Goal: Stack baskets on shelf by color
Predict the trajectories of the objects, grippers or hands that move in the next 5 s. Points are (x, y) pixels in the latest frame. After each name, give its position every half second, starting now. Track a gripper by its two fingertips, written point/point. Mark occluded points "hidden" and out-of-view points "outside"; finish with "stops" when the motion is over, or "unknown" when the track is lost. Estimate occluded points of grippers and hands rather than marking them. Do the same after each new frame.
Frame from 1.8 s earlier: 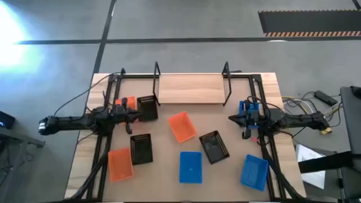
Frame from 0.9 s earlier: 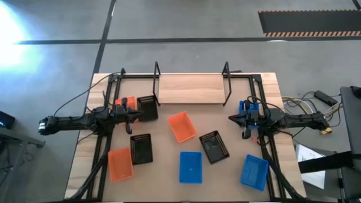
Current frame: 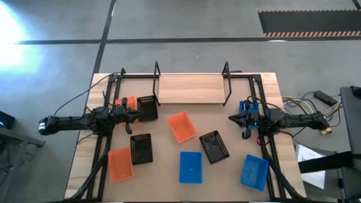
orange plastic basket: (182, 127) (182, 127) (182, 127) (182, 127) (182, 127) (182, 127) (182, 127) (182, 127) (184, 122) (183, 111) (180, 97)
robot's right gripper: (227, 119)/(227, 119) (227, 119)/(227, 119) (227, 119)/(227, 119) (227, 119)/(227, 119) (231, 112)/(231, 112) (219, 121)/(219, 121) (198, 133)/(197, 130) (190, 140)/(188, 133) (189, 135)/(188, 135) (194, 108)/(194, 108) (193, 95)/(193, 95)

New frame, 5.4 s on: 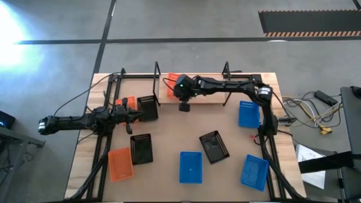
orange plastic basket: (177, 86) (176, 88) (188, 91) (213, 86) stops
black plastic basket: (214, 147) (214, 147) (214, 147) (214, 147) (214, 147) (214, 147) (214, 147) (214, 147) (210, 145) (192, 124) (173, 97)
robot's right gripper: (177, 96)/(177, 96) (171, 97)/(171, 97) (189, 100)/(189, 100) (213, 96)/(213, 96) (214, 98)/(214, 97) (214, 98)/(214, 93) (219, 140)/(218, 136) (223, 162)/(221, 155) (219, 161)/(218, 159) (194, 139)/(194, 139) (173, 100)/(173, 100)

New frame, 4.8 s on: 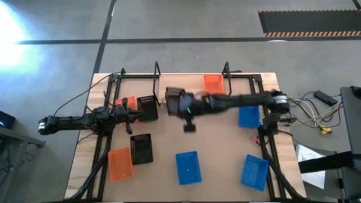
black plastic basket: (176, 101) (169, 91) (167, 88) stops
robot's right gripper: (178, 113)/(178, 113) (169, 98)/(169, 98) (166, 99)/(166, 96) (172, 105)/(172, 99) (185, 141)/(184, 136) (207, 172)/(205, 166) (197, 185)/(195, 180) (192, 183)/(190, 178) (192, 185)/(190, 180) (193, 188)/(190, 179) (193, 189)/(190, 181)

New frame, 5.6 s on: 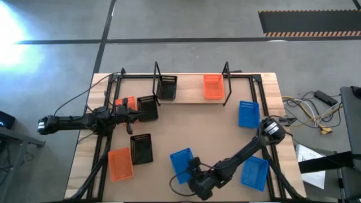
blue plastic basket: (184, 165) (187, 116) (188, 87) (189, 88) stops
robot's right gripper: (189, 178)/(189, 178) (189, 125)/(189, 125) (190, 93)/(190, 93) (190, 97)/(190, 97) (189, 98)/(190, 93) (174, 104)/(174, 98) (168, 102)/(169, 96) (170, 100)/(170, 99) (173, 99)/(173, 98) (177, 100)/(177, 96) (192, 134)/(192, 129)

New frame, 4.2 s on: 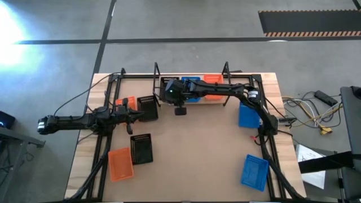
orange plastic basket: (127, 111) (127, 111) (127, 111) (127, 111) (127, 111) (127, 111) (127, 111) (127, 111) (140, 115) (175, 124) (206, 103)
robot's left gripper: (145, 114)/(145, 114) (145, 114)/(145, 114) (145, 114)/(145, 114) (144, 111)/(144, 111) (149, 112)/(149, 112) (143, 122)/(143, 122) (129, 121)/(130, 122) (131, 119)/(132, 124) (132, 122)/(132, 122) (156, 134)/(156, 134) (211, 107)/(211, 107)
robot's right gripper: (174, 100)/(174, 98) (179, 107)/(179, 103) (204, 145)/(204, 141) (216, 155)/(216, 151) (216, 155)/(215, 150) (221, 159)/(221, 154) (221, 159)/(221, 155) (221, 159)/(221, 154) (222, 159)/(222, 155) (228, 166)/(227, 163) (230, 166)/(229, 164)

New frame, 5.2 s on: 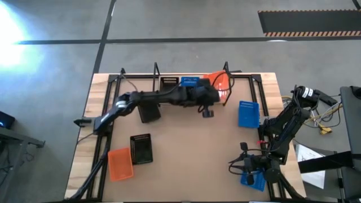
blue plastic basket: (254, 172) (254, 172) (254, 172) (254, 172) (254, 172) (254, 172) (254, 172) (254, 171) (253, 166) (226, 162) (198, 111)
robot's left gripper: (213, 95)/(213, 95) (211, 92)/(211, 92) (211, 90)/(212, 92) (204, 97)/(204, 101) (179, 124)/(179, 127) (170, 142)/(171, 144) (180, 147)/(181, 150) (180, 146)/(180, 148) (179, 146)/(180, 148) (183, 149)/(184, 152) (185, 151)/(186, 153)
robot's right gripper: (230, 166)/(229, 164) (229, 165)/(229, 163) (229, 165)/(229, 163) (229, 163)/(229, 161) (229, 158)/(229, 156) (229, 164)/(228, 162) (239, 176)/(239, 170) (250, 191)/(251, 181) (253, 182)/(253, 180) (231, 176)/(231, 176) (201, 121)/(201, 121)

